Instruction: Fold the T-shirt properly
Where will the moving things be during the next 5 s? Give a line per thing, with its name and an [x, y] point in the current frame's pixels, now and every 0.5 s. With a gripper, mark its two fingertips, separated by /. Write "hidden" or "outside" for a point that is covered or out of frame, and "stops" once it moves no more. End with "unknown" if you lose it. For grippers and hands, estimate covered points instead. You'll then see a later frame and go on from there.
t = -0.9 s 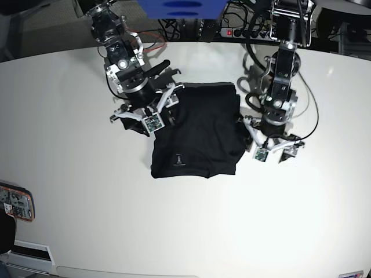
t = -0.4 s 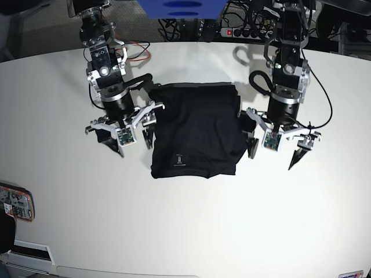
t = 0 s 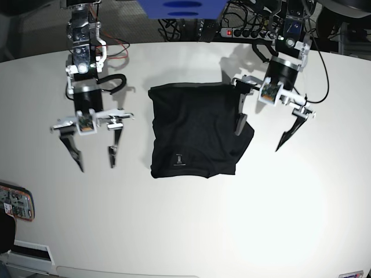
robot's left gripper: [278, 149]/[243, 136] [292, 120]/[255, 110] [290, 93]/[256, 82] [264, 56]/[238, 39] [250, 34]/[230, 13] [231, 16]/outside [234, 5]/outside [233, 14]/outside [250, 7]/outside [269, 7]/outside [277, 10]/outside
robot's right gripper: [108, 162]/[84, 165] [79, 120]/[54, 122] [74, 79]/[50, 81] [69, 46]/[47, 49] [68, 30]/[47, 33] [70, 20]/[49, 23] outside [102, 5]/[85, 7] outside [116, 8]/[101, 12] outside/[93, 3]

